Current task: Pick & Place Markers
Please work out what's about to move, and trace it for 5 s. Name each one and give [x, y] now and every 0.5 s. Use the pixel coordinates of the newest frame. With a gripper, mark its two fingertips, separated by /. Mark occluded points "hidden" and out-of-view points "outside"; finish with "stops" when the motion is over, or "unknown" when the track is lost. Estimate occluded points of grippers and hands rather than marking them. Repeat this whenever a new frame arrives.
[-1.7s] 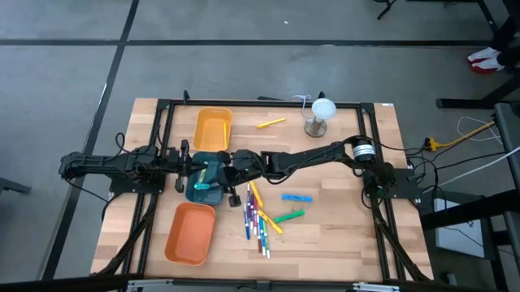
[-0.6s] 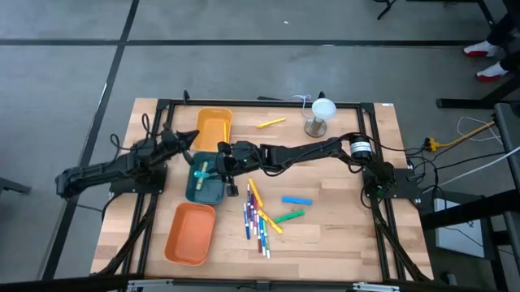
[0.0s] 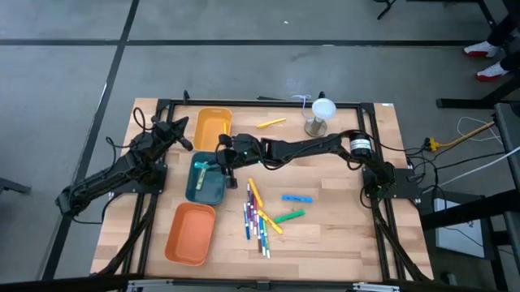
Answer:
teal marker: [208, 167] [209, 169] [209, 172] [210, 174] [210, 172] [211, 174] stops
robot's right gripper: [206, 166]/[206, 162] [207, 166]/[206, 162] [208, 173]/[207, 169] [209, 173]/[208, 169] [207, 169]/[207, 164] [208, 168]/[208, 157] [206, 168]/[206, 157] [210, 177]/[210, 166] [223, 190]/[222, 179] [249, 204]/[248, 193] [283, 194]/[284, 183]

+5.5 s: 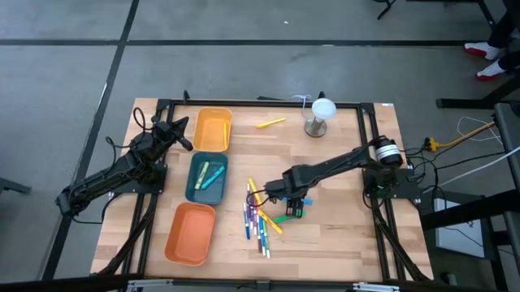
blue marker: [297, 200] [297, 200] [297, 199] [296, 198] [292, 195] [278, 185] [259, 171] [238, 161] [228, 164] [218, 166] [209, 170]
robot's right gripper: [292, 202]/[293, 191] [294, 204]/[295, 194] [292, 202]/[293, 193] [292, 199]/[293, 196] [285, 197]/[287, 194] [271, 182]/[273, 180] [254, 169]/[255, 167] [233, 160]/[234, 157] [222, 159]/[223, 156] [218, 161]/[219, 158] [203, 172]/[203, 169]

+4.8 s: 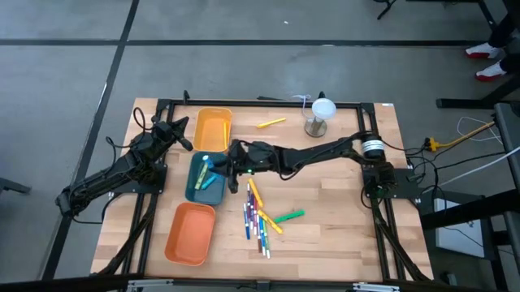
blue marker: [212, 168] [205, 174] [208, 183] [214, 190] stops
robot's right gripper: [210, 165]/[211, 162] [201, 174]/[202, 171] [201, 171]/[202, 163] [201, 172]/[203, 161] [212, 201]/[211, 193] [247, 225]/[248, 219] [276, 231]/[278, 221] [284, 222]/[283, 210] [294, 223]/[292, 212] [294, 217]/[293, 213] [288, 213]/[288, 210]

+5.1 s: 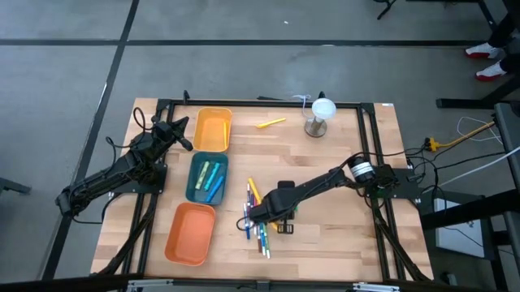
green marker: [283, 211] [267, 199] [251, 187] [236, 181] [222, 176] [212, 172] [211, 174] [206, 183] stops
robot's right gripper: [286, 211]/[286, 208] [279, 200]/[279, 196] [252, 192]/[253, 189] [227, 186]/[227, 182] [209, 177]/[210, 173] [208, 170]/[209, 166] [208, 169]/[208, 164] [209, 170]/[208, 162] [206, 172]/[208, 160] [203, 172]/[206, 160] [209, 178]/[213, 167]

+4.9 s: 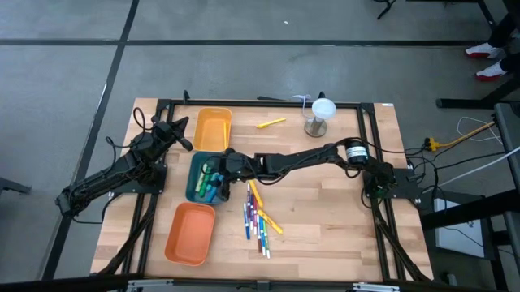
yellow marker: [256, 193] [256, 193] [256, 193] [256, 193] [257, 193] [261, 190] [262, 187] [260, 175] [227, 163] [214, 163] [214, 164]
robot's right gripper: [205, 179]/[208, 168] [234, 177]/[239, 167] [258, 174]/[267, 167] [251, 187]/[260, 180] [252, 192]/[260, 185] [257, 187]/[260, 184] [258, 186]/[260, 183] [256, 172]/[258, 170] [225, 162]/[226, 159] [211, 160]/[212, 156] [211, 162]/[212, 159]

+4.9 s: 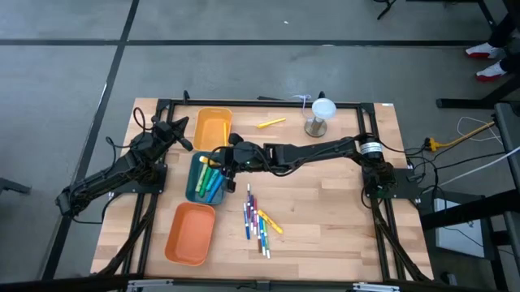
yellow marker: [214, 163] [214, 169] [218, 169] [221, 169] [223, 170] [217, 174] [209, 176] [203, 172] [204, 165] [205, 157] [204, 168]
robot's right gripper: [211, 162]/[212, 158] [212, 165]/[212, 161] [215, 166]/[215, 162] [220, 167]/[219, 164] [221, 169]/[220, 166] [216, 174]/[215, 171] [205, 176]/[203, 173] [199, 173]/[199, 169] [200, 161]/[201, 158] [202, 152]/[204, 149] [202, 160]/[205, 158]

